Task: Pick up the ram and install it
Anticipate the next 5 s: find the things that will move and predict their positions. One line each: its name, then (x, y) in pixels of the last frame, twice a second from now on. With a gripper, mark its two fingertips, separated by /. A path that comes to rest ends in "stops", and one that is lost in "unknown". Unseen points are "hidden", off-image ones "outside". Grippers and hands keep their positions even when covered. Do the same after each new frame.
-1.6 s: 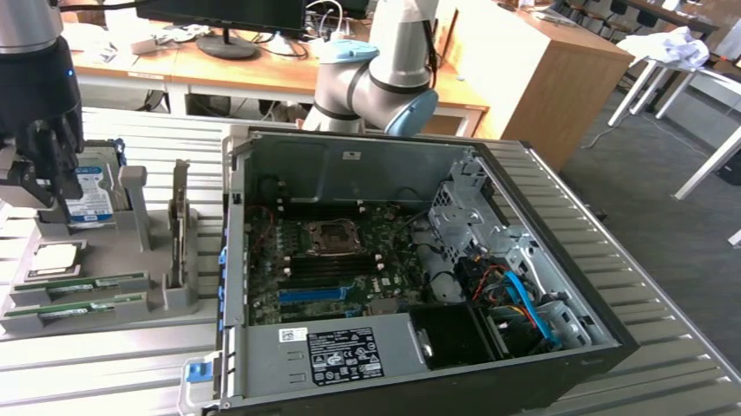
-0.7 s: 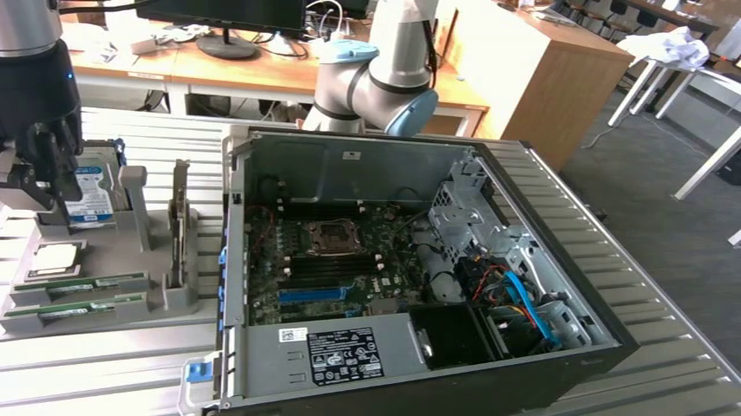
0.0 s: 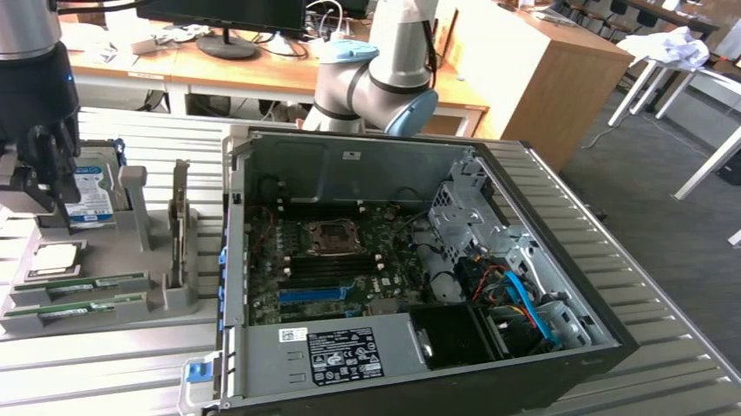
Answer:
gripper: (69, 205)/(59, 227) (68, 207)/(58, 229) (68, 209)/(58, 231) (68, 211)/(58, 233) (68, 213)/(58, 235) (68, 214)/(58, 236) (68, 215)/(58, 238) stops

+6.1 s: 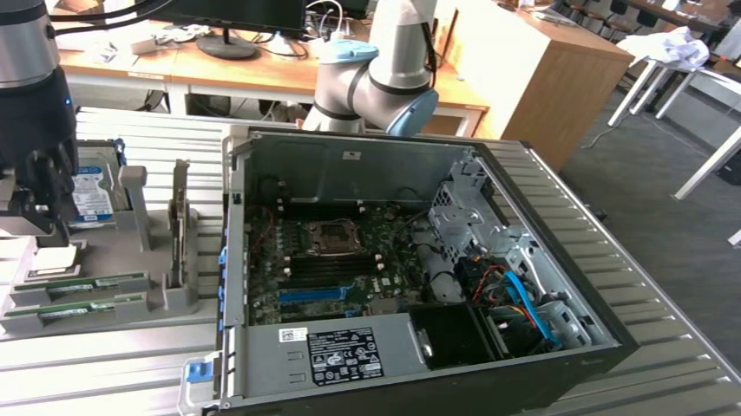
gripper: (67, 224)/(57, 246) (68, 225)/(58, 248) (68, 226)/(58, 249) (68, 227)/(58, 250) (68, 229)/(58, 252) (69, 231)/(59, 253) (69, 233)/(59, 256) (69, 235)/(60, 258) (70, 237)/(60, 260) stops

